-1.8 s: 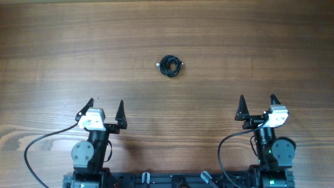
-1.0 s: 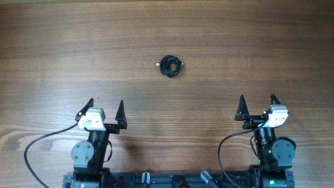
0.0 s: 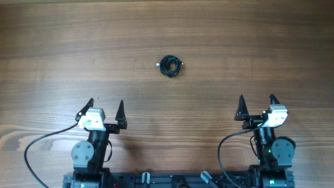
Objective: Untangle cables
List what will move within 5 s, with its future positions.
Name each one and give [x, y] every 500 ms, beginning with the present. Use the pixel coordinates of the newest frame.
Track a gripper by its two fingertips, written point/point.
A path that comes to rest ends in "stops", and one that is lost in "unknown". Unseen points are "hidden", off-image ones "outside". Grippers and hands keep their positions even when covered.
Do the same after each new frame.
robot's left gripper: [93, 99]/[121, 101] [107, 92]/[134, 108] [123, 69]/[145, 71] [133, 73]/[152, 64] [140, 76]/[161, 65] [145, 81]/[167, 73] [150, 70]/[171, 62] [148, 65]/[168, 56] [152, 60]/[171, 52] [161, 62]/[161, 62] [150, 73]/[169, 62]
robot's right gripper: [242, 96]/[270, 95] [242, 96]/[270, 95] [241, 96]/[270, 95] [241, 96]/[270, 95] [241, 96]/[270, 95] [241, 96]/[270, 95] [241, 96]/[270, 95] [241, 96]/[270, 95] [241, 96]/[270, 95] [241, 96]/[270, 95] [233, 98]/[255, 95]

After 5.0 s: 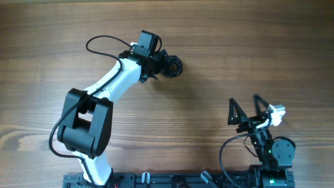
thin black cable: [172, 66] [172, 66] [175, 63] [183, 65] [187, 68] [183, 66] [179, 67] [178, 67] [172, 65] [164, 62] [152, 46]
thin black cable: [172, 66] [172, 66] [175, 63] [183, 65] [185, 73] [179, 84] [178, 90] [177, 90] [172, 93] [166, 98] [160, 96]
black cable with silver plugs: [172, 66] [172, 66] [175, 63] [183, 65] [187, 68] [183, 66] [179, 67] [178, 67] [172, 72] [163, 79] [148, 75]
robot's left gripper: [150, 73]/[169, 62] [155, 69]/[166, 62] [164, 71]/[164, 71] [178, 69]/[178, 69] [172, 74]/[181, 69] [175, 66]/[180, 59] [177, 67]/[181, 63] [173, 68]/[174, 67] [147, 16]/[147, 16] [162, 42]/[162, 42] [142, 18]/[142, 18]
robot's right gripper: [233, 98]/[255, 95] [249, 76]/[276, 74] [219, 75]/[237, 81] [196, 68]/[207, 72] [195, 66]/[196, 66] [185, 64]/[186, 64] [184, 62]/[185, 62] [182, 62]/[182, 62] [191, 65]/[208, 74] stops

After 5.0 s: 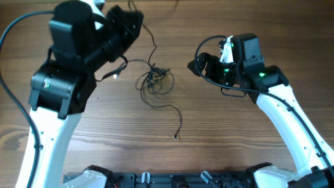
thin black cable: [152, 46] [166, 65] [163, 69] [160, 67] [156, 64] [155, 62] [158, 63] [157, 64] [163, 65] [169, 66] [173, 65]
thin black cable: [160, 96] [160, 101] [160, 101] [161, 101] [163, 100] [163, 100] [163, 100] [163, 100] [164, 106] [164, 111] [165, 114]
black cable with silver plugs: [148, 75] [151, 82] [151, 82] [151, 82] [151, 83] [151, 83] [151, 83] [151, 83] [150, 87] [150, 90] [150, 92]
robot's left gripper: [142, 18]/[142, 18] [173, 43]/[173, 43] [169, 39]/[169, 39] [170, 40]/[170, 40] [151, 34]/[151, 34] [146, 22]/[146, 22] [150, 26]/[150, 26] [146, 29]/[146, 29] [110, 30]/[111, 25] [139, 54]/[153, 52] [162, 59]/[168, 62]
robot's right gripper: [189, 65]/[209, 75] [189, 65]/[209, 75] [189, 65]/[209, 75] [189, 65]/[209, 75] [189, 65]/[209, 75] [162, 73]/[177, 66] [149, 59]/[171, 50] [153, 53]/[167, 47] [163, 53]/[163, 53] [170, 29]/[170, 30] [167, 32]/[167, 32]

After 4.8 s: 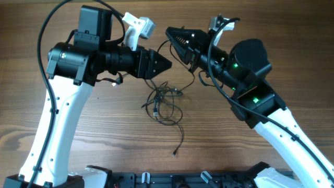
thin black cable: [173, 66] [173, 63] [172, 58] [168, 44] [163, 30] [144, 20] [67, 26] [51, 28] stops
robot's left gripper: [159, 60]/[170, 65] [166, 52]/[166, 52] [164, 43]/[173, 46] [171, 51]/[171, 51] outside outside outside/[6, 2] [56, 29]/[73, 15] [102, 64]/[123, 53] [145, 85]/[170, 90] [126, 95]/[151, 97]
robot's right gripper: [168, 30]/[168, 31] [170, 34]/[170, 35] [171, 36]/[171, 36] [169, 38]/[169, 39] [200, 38]/[210, 59] [184, 78]/[204, 89] [179, 97]/[201, 105] [187, 95]/[212, 102] [229, 74]/[253, 89] [238, 72]/[262, 88] [238, 72]/[261, 88]

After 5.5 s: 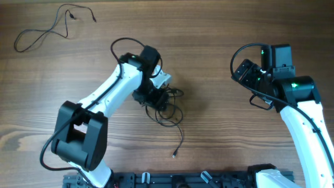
thin black cable: [165, 114] [168, 102] [180, 78] [180, 63] [182, 69] [184, 85] [187, 81] [186, 82] stops
black cable with silver plugs: [150, 92] [158, 83] [176, 73] [180, 70] [179, 72] [180, 78] [185, 83] [187, 87] stops
robot's left gripper: [151, 103]/[165, 110] [166, 75]/[166, 75] [183, 3]/[183, 3] outside outside [111, 21]/[143, 15] [166, 40]/[178, 65] [179, 53]/[184, 65] [178, 51]/[184, 67] [184, 57]/[187, 65] [184, 55]/[185, 59]
robot's right gripper: [238, 72]/[261, 88] [238, 72]/[261, 88] [238, 70]/[261, 87] [182, 61]/[193, 52] [176, 37]/[176, 37] [171, 40]/[171, 40] [181, 26]/[180, 27] [174, 32]/[174, 32] stops

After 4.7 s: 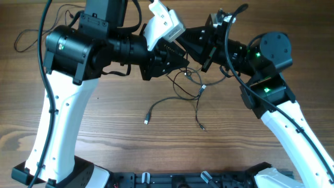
thin black cable: [186, 83] [183, 80] [163, 51] [138, 26] [104, 31] [92, 32] [79, 39] [60, 51] [47, 60] [43, 59] [43, 59]
black cable with silver plugs: [187, 89] [187, 89] [183, 83] [179, 78] [179, 81] stops
robot's left gripper: [184, 55]/[188, 63] [185, 55]/[185, 55] [176, 16]/[176, 16] outside outside outside outside outside outside/[3, 52] [46, 57]/[60, 42] [48, 70]/[53, 63]
robot's right gripper: [174, 33]/[174, 33] [173, 36]/[173, 36] [198, 29]/[200, 53] [216, 68]/[234, 86] [201, 75]/[220, 89] [198, 76]/[218, 90] [198, 75]/[218, 89] stops

